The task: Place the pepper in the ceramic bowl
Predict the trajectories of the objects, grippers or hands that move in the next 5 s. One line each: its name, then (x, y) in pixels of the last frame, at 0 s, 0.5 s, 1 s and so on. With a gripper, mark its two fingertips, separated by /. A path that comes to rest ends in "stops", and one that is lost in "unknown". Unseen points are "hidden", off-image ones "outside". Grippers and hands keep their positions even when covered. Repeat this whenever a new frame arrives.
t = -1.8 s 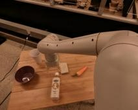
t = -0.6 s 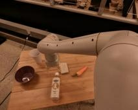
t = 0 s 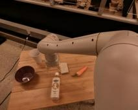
robot's right gripper: (48, 72)/(62, 71) (48, 72)/(62, 71) (48, 72)/(62, 71) (48, 72)/(62, 71) (48, 72)/(62, 71) (56, 67)/(68, 67) (63, 63)/(75, 66) (69, 66)/(80, 71) (71, 70)/(82, 74) (73, 70)/(84, 74) (74, 69)/(84, 74)

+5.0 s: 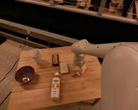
orange pepper with green stem: (81, 72) (81, 72) (81, 72) (80, 72) (78, 68) (71, 65) (58, 65) (49, 67) (41, 69) (33, 70) (28, 71)
robot's right gripper: (74, 69)/(84, 74) (75, 71)/(85, 76) (76, 72)/(85, 76) (79, 73)/(81, 74) (79, 71)/(79, 71) (72, 67)/(73, 67) (60, 67)/(61, 67) (50, 68)/(51, 68) (42, 71)/(43, 70) (35, 73)/(36, 72) (30, 73)/(31, 73)

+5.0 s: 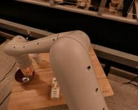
robot's right gripper: (30, 73)/(31, 73) (28, 73)/(29, 72) (24, 76)/(34, 70) (23, 77)/(35, 69) (23, 77)/(35, 70) (23, 77)/(35, 70) (21, 78)/(33, 71) (18, 79)/(31, 74) (20, 76)/(34, 74) (23, 74)/(36, 72) (23, 73)/(36, 71)

